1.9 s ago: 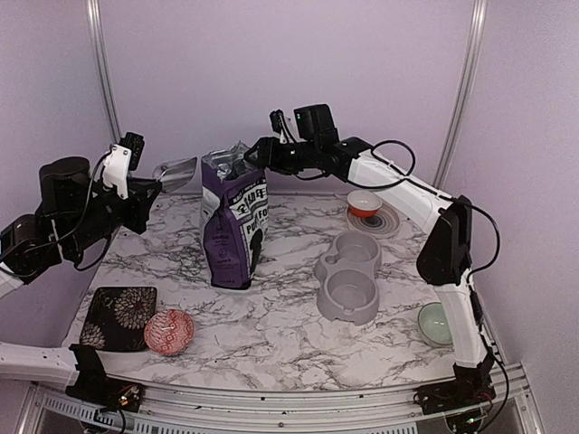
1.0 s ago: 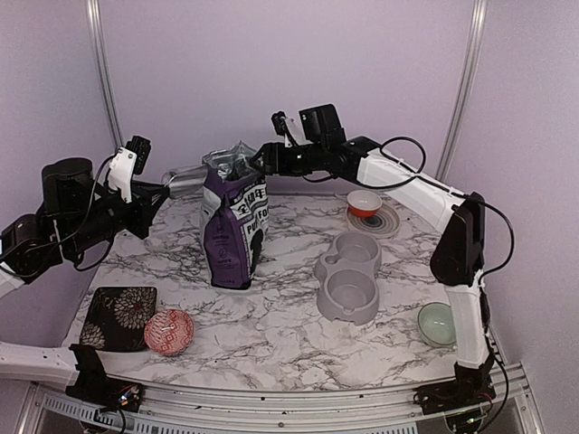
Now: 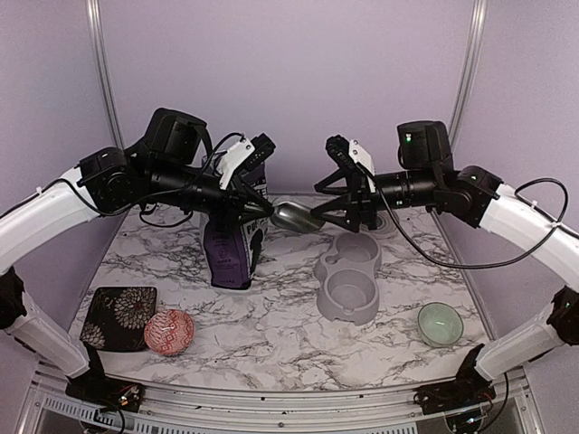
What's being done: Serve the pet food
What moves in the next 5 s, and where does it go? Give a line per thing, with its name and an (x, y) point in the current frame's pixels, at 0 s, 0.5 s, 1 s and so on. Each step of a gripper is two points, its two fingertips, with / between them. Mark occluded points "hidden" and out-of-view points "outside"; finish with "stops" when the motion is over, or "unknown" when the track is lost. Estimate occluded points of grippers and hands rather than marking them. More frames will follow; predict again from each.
metal scoop: (289, 215) (307, 221) (311, 226) (314, 223) (318, 178) (318, 143) (316, 143) (310, 146) (305, 147) (306, 160) (296, 174)
robot's left gripper: (270, 209)/(272, 212) (289, 213)/(291, 216) (294, 219)/(296, 222) (281, 200)/(299, 214) (251, 166)/(284, 179) (268, 173)/(296, 181) (284, 170)/(305, 175) (289, 166)/(301, 169) (288, 161)/(289, 161) (290, 167)/(291, 167) (259, 169)/(260, 169)
robot's right gripper: (312, 213)/(316, 190) (309, 212)/(311, 206) (309, 221)/(309, 219) (315, 213)/(315, 213) (326, 180)/(326, 180) (328, 140)/(328, 140) (321, 155)/(322, 155) (315, 154)/(315, 155) (309, 154)/(309, 154) (305, 155)/(329, 175) (338, 172)/(363, 170)

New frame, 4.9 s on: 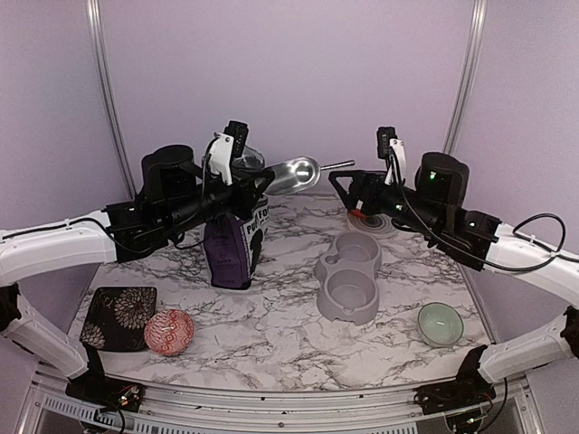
metal scoop: (298, 174) (282, 176) (273, 179) (275, 184) (274, 188) (274, 183) (273, 185) stops
robot's left gripper: (271, 174)/(272, 175) (240, 160)/(241, 160) (248, 174)/(249, 175) (250, 180)/(251, 180) (250, 184)/(251, 184) (249, 180)/(250, 180) (249, 183)/(250, 183) stops
robot's right gripper: (332, 175)/(356, 175) (327, 211)/(337, 192) (322, 199)/(320, 190) (306, 186)/(303, 182) (304, 189)/(301, 185) (302, 192)/(300, 189) stops

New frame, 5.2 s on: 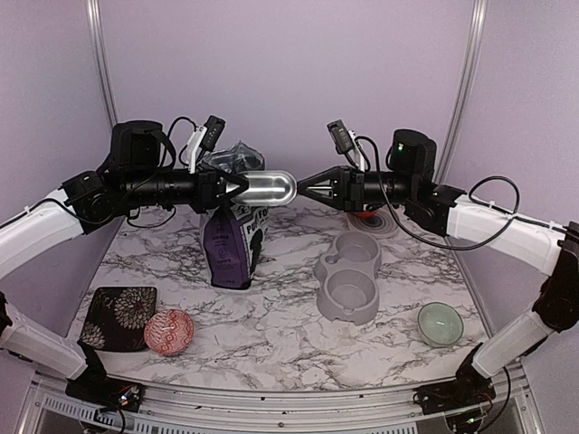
purple pet food bag: (234, 217) (234, 217) (234, 217) (234, 217) (234, 217) (233, 217) (228, 216) (218, 215) (219, 216) (233, 223) (250, 235)
metal scoop: (271, 188) (279, 183) (292, 184) (305, 190) (316, 196) (318, 195) (318, 194) (320, 193) (324, 196) (338, 200) (355, 209)
robot's left gripper: (247, 186)/(247, 186) (238, 172)/(249, 177) (203, 130)/(228, 135) (192, 137)/(214, 138) (206, 160)/(221, 161) (221, 166)/(221, 166) (218, 164)/(218, 164) (206, 162)/(206, 162) (204, 161)/(204, 161) (245, 173)/(246, 173) (276, 195)/(276, 195)
robot's right gripper: (297, 190)/(297, 189) (299, 191)/(299, 190) (320, 175)/(321, 174) (329, 190)/(331, 189) (335, 195)/(337, 195) (338, 195)/(340, 194) (338, 194)/(340, 193) (339, 193)/(341, 192) (341, 193)/(343, 192) (354, 200)/(356, 199) (374, 205)/(376, 204)

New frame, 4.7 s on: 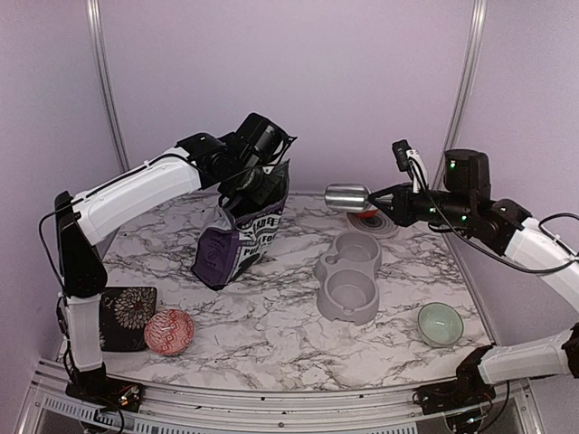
purple pet food bag: (242, 227) (257, 242) (250, 243) (232, 242) (240, 258) (238, 253) stops
metal scoop: (354, 198) (357, 219) (351, 237) (341, 249) (336, 260) (322, 271) (304, 270) (286, 267) (269, 265) (264, 262) (268, 256)
robot's left gripper: (260, 182)/(260, 182) (299, 216)/(299, 216) (298, 233)/(298, 233) (248, 226)/(248, 226) (290, 271)/(290, 271) (276, 250)/(276, 250) (275, 257)/(275, 257) (277, 257)/(277, 257) (278, 256)/(278, 256) (278, 253)/(278, 253) (276, 248)/(276, 248)
robot's right gripper: (370, 198)/(372, 197) (378, 212)/(380, 211) (371, 232)/(373, 231) (355, 241)/(357, 240) (356, 260)/(358, 260) (338, 269)/(340, 269) (318, 259)/(320, 259) (302, 258)/(305, 258) (284, 272)/(287, 272) (283, 272)/(286, 272) (297, 255)/(300, 255)

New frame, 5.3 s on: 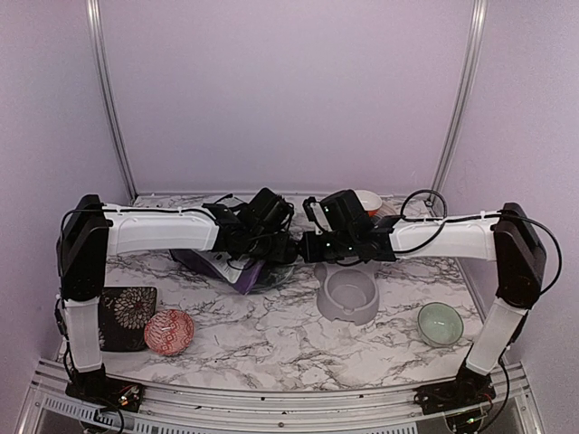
metal scoop: (271, 252) (270, 251) (266, 253) (265, 256) (265, 258) (266, 262) (266, 267) (270, 271) (275, 273) (278, 272) (280, 271)
robot's right gripper: (299, 249)/(302, 248) (298, 247)/(301, 247) (293, 252)/(297, 252) (292, 257)/(296, 258) (289, 263)/(292, 264) (282, 266)/(285, 267) (282, 271)/(285, 272) (286, 276)/(289, 277) (291, 276)/(293, 277) (294, 273)/(296, 275) (295, 273)/(297, 274)

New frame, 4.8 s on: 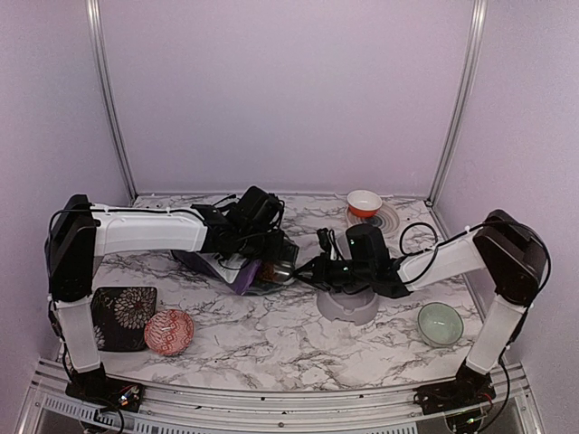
purple pet food bag: (234, 250) (234, 249) (232, 247) (230, 245) (229, 243) (227, 243) (226, 246) (229, 255) (230, 257) stops
metal scoop: (280, 271) (280, 269) (284, 263) (290, 261) (297, 258) (301, 247) (309, 248) (335, 245) (355, 245) (368, 247) (375, 249)
robot's left gripper: (273, 245)/(274, 245) (273, 242)/(273, 242) (269, 237)/(269, 237) (266, 233)/(267, 233) (265, 230)/(265, 230) (264, 231)/(264, 231) (261, 233)/(261, 233) (256, 247)/(256, 247) (256, 253)/(256, 253) (256, 257)/(256, 257) (254, 260)/(254, 260)
robot's right gripper: (295, 274)/(297, 275) (295, 271)/(297, 273) (300, 267)/(302, 268) (306, 261)/(307, 262) (320, 261)/(320, 263) (323, 250)/(323, 251) (330, 253)/(330, 254) (356, 250)/(357, 252) (374, 251)/(374, 252) (386, 255)/(387, 256) (390, 255)/(392, 257)

